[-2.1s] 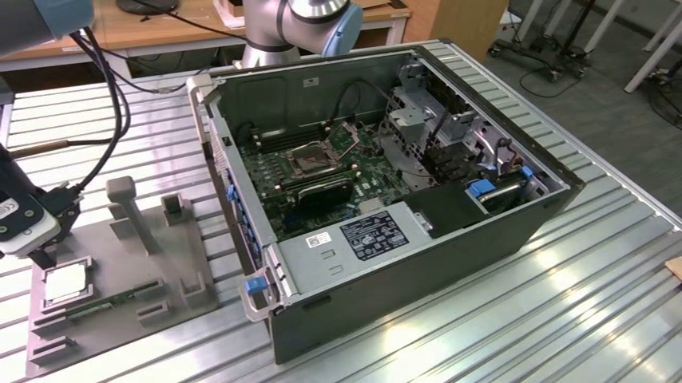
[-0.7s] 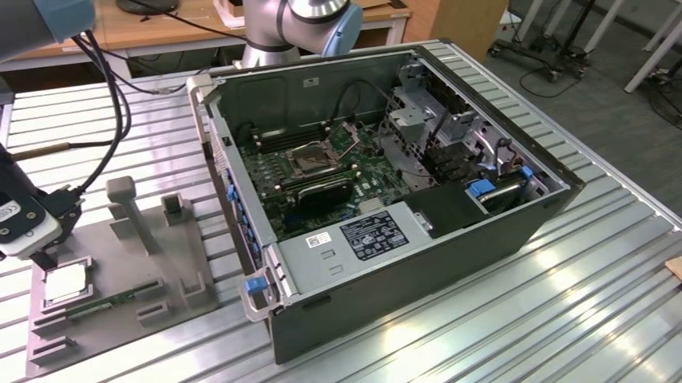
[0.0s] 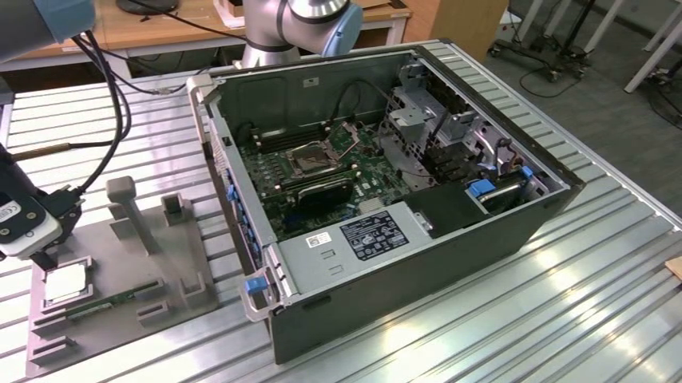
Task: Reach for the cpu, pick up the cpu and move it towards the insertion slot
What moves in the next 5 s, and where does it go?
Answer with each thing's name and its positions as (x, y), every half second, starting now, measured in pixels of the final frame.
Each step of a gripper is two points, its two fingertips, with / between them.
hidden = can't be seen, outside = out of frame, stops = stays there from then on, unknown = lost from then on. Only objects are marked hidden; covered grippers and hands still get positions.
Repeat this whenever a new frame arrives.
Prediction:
gripper: (69, 274)/(69, 274) (69, 274)/(69, 274) (76, 272)/(62, 276) (83, 269)/(54, 279) (91, 265)/(43, 281) (93, 264)/(40, 282) (93, 264)/(40, 282) (94, 264)/(40, 282) (95, 266)/(42, 284) (98, 268)/(45, 286) (100, 271)/(49, 289)

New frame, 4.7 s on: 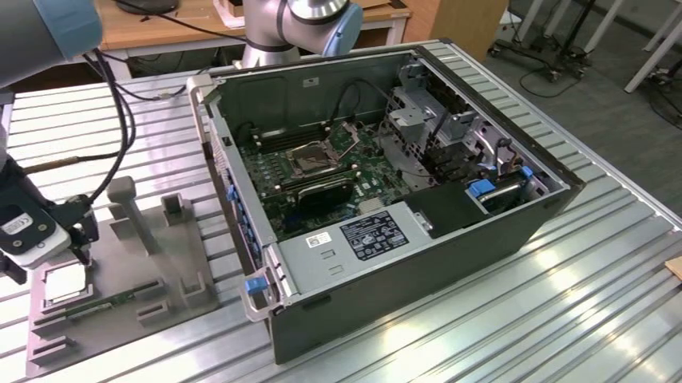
gripper: (99, 269)/(47, 287) (101, 272)/(50, 290) (104, 274)/(54, 292) (106, 277)/(56, 295) stops

